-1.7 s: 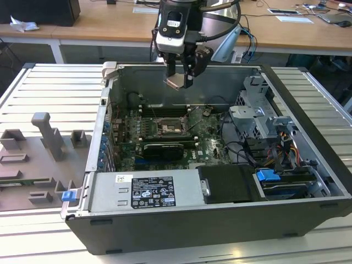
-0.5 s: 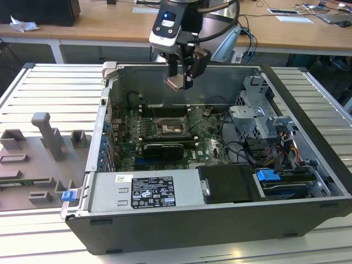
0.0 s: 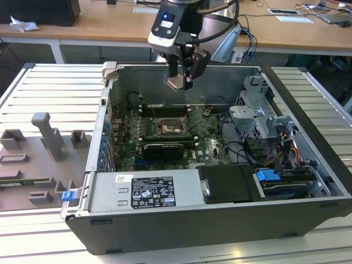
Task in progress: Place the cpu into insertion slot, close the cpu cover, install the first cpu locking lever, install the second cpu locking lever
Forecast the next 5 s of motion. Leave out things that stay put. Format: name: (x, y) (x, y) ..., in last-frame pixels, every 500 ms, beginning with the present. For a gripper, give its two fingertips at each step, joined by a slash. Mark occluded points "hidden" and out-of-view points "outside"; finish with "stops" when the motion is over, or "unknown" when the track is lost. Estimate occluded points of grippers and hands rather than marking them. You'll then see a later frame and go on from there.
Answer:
silver CPU chip: (177, 82) (177, 83) (177, 84) (177, 85) (177, 86) (177, 87) (177, 88) (176, 90) (176, 92) (176, 94) (176, 96)
gripper: (186, 90)/(174, 80) (186, 91)/(174, 81) (186, 92)/(175, 81) (186, 93)/(175, 82) (185, 93)/(176, 82) (185, 94)/(176, 83) (184, 96)/(177, 84) (184, 97)/(178, 85) (183, 99)/(178, 87) (183, 102)/(178, 91) (183, 104)/(178, 92)

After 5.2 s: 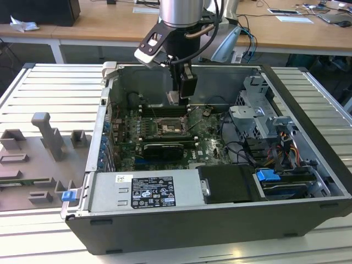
silver CPU chip: (176, 97) (176, 99) (176, 101) (176, 104) (175, 107) (175, 108) (175, 110) (175, 111) (175, 113) (175, 115) (175, 117)
gripper: (183, 105)/(178, 93) (183, 107)/(177, 95) (182, 109)/(177, 97) (182, 112)/(177, 100) (182, 114)/(177, 103) (182, 116)/(177, 104) (181, 118)/(177, 106) (181, 120)/(176, 108) (181, 122)/(176, 110) (181, 124)/(176, 112) (181, 125)/(176, 113)

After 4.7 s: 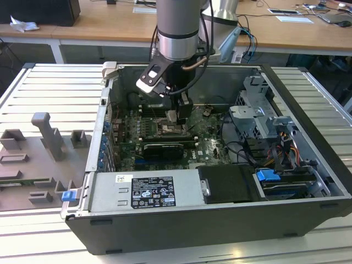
silver CPU chip: (175, 116) (175, 118) (175, 119) (174, 121) (174, 122) (174, 122) (173, 122) (172, 121) (171, 122) stops
gripper: (181, 124)/(176, 112) (180, 126)/(176, 114) (180, 127)/(176, 115) (179, 129)/(175, 118) (179, 130)/(175, 118) (179, 130)/(175, 118) (178, 130)/(174, 118) (178, 130)/(174, 118) (176, 129)/(173, 117) (175, 131)/(173, 119) (174, 132)/(172, 120)

